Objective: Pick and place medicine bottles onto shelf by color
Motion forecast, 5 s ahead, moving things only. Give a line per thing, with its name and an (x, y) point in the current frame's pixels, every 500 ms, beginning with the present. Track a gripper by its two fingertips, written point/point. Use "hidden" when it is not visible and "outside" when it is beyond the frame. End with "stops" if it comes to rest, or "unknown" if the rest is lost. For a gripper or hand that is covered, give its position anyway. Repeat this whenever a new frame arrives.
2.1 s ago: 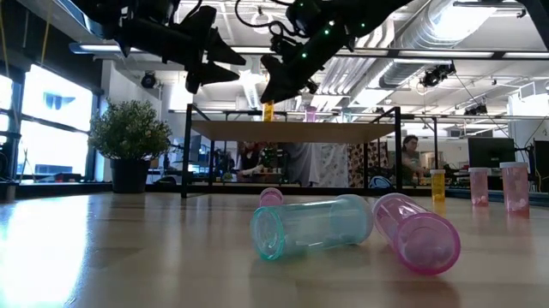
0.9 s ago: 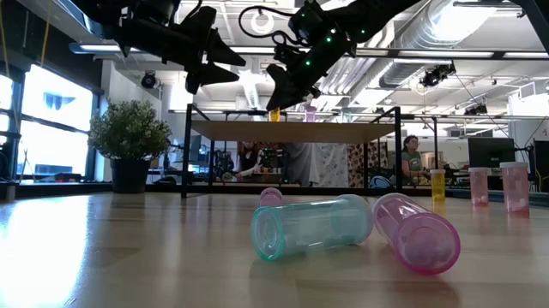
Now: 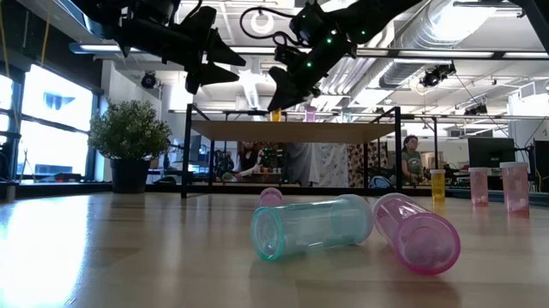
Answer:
robot's left gripper: (240, 78)/(245, 65) (240, 78)/(245, 65) (240, 78)/(245, 65) (227, 76)/(232, 60) (210, 67)/(211, 48) (203, 72)/(203, 52) stops
robot's right gripper: (271, 110)/(275, 110) (269, 109)/(277, 110) (268, 101)/(276, 102) (277, 69)/(285, 75) (305, 54)/(313, 65) (389, 90)/(396, 97) (474, 103)/(485, 108) (492, 121)/(518, 129) (502, 172)/(542, 184) (505, 202)/(544, 208) (495, 203)/(529, 207)

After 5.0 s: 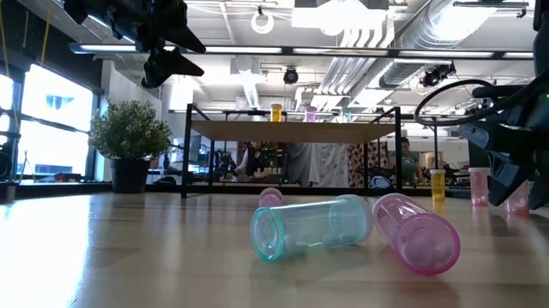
salmon pink pill bottle: (516, 187) (516, 188) (486, 154) (386, 52) (313, 11) (274, 0) (263, 0) (251, 1) (243, 1) stops
robot's left gripper: (203, 73)/(204, 53) (203, 73)/(205, 53) (206, 66)/(206, 44) (210, 56)/(208, 33) (221, 22)/outside (224, 13)/outside (226, 20)/outside (232, 8)/outside outside stops
robot's right gripper: (495, 203)/(529, 207) (502, 203)/(517, 205) (476, 182)/(488, 185) (361, 58)/(368, 66) outside/(294, 4) outside/(255, 1) outside outside/(237, 2) stops

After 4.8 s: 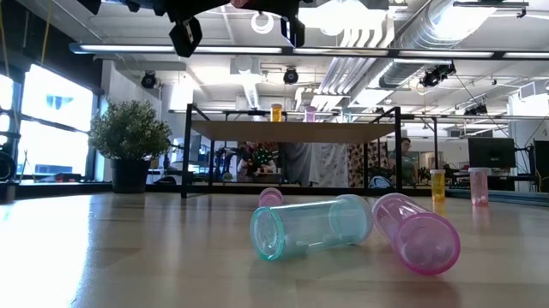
salmon pink pill bottle: (240, 0) (240, 0) (242, 1) (249, 5) (259, 6) (252, 12) (254, 13) (255, 15) (256, 17) (252, 41) (241, 86)
robot's left gripper: outside outside outside (231, 3)/outside (241, 10)/outside (260, 18)/outside (263, 17)/outside (263, 11)/outside (263, 11)/outside (258, 43)/(260, 36) (246, 81)/(251, 79)
robot's right gripper: outside/(236, 4) outside/(234, 4) outside/(235, 4) (239, 8)/(242, 20) (250, 7)/(251, 18) (243, 9)/(245, 20) (245, 12)/(246, 23) (246, 14)/(247, 25) (247, 14)/(251, 35) (269, 4)/(276, 29) (294, 2)/(299, 21)

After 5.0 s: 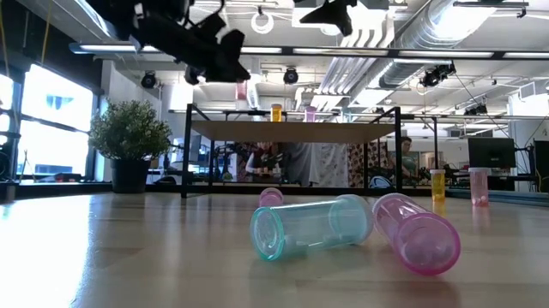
salmon pink pill bottle: (241, 86) (240, 106) (235, 112) stops
robot's left gripper: (246, 81)/(251, 79) (241, 101)/(247, 100) (235, 110)/(241, 110) (235, 112)/(241, 112) (233, 114)/(243, 112) (231, 114)/(243, 112) (231, 111)/(245, 108) (234, 103)/(248, 99) (232, 54)/(246, 49) (227, 19)/(233, 1) (213, 30)/(212, 4)
robot's right gripper: (294, 2)/(299, 21) (299, 16)/(305, 32) (299, 17)/(305, 33) (299, 17)/(305, 33) (299, 17)/(305, 33) (299, 17)/(305, 33) (299, 17)/(305, 33) (299, 17)/(305, 33) (307, 8)/(312, 25) (324, 6)/(332, 27) (375, 48)/(393, 59)

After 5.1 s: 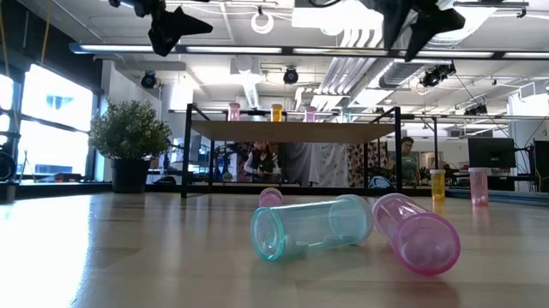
magenta pill bottle: (416, 234) (416, 234) (416, 234) (416, 234) (416, 234) (416, 234) (416, 234) (416, 234) (418, 234) (434, 235) (428, 217)
robot's left gripper: (211, 27)/outside (199, 2)/outside outside (172, 19)/outside (177, 25)/outside (178, 27)/outside (178, 27)/outside (179, 28)/outside (179, 30)/outside stops
robot's right gripper: (389, 52)/(408, 62) (420, 31)/(447, 42) (425, 7)/(468, 23) (389, 27)/(454, 54) (387, 35)/(486, 76) (381, 79)/(468, 115) (374, 155)/(451, 181) (373, 160)/(460, 191) (384, 210)/(479, 242) (417, 250)/(491, 273) (428, 232)/(466, 244)

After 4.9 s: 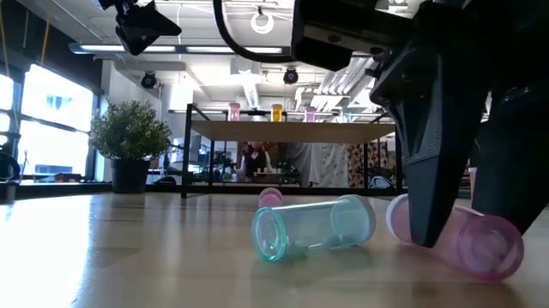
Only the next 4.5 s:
magenta pill bottle: (457, 236) (309, 142) (221, 78) (222, 33) (279, 26) (344, 28) (375, 41) (346, 71) (324, 95) (315, 105)
robot's left gripper: (179, 32)/(171, 0) (186, 38)/(177, 6) (186, 38)/(175, 5) (195, 31)/outside (212, 3)/outside (213, 10)/outside (214, 34)/(218, 15) (212, 33)/(219, 20) (211, 29)/(218, 20) (211, 29)/(219, 19)
robot's right gripper: (442, 251)/(479, 262) (278, 130)/(302, 143) (202, 79)/(216, 89) (215, 34)/(225, 41) (282, 6)/(290, 9) (369, 12)/(376, 14) (366, 46)/(372, 51) (335, 73)/(341, 76) (307, 99)/(315, 101) (308, 109)/(315, 110)

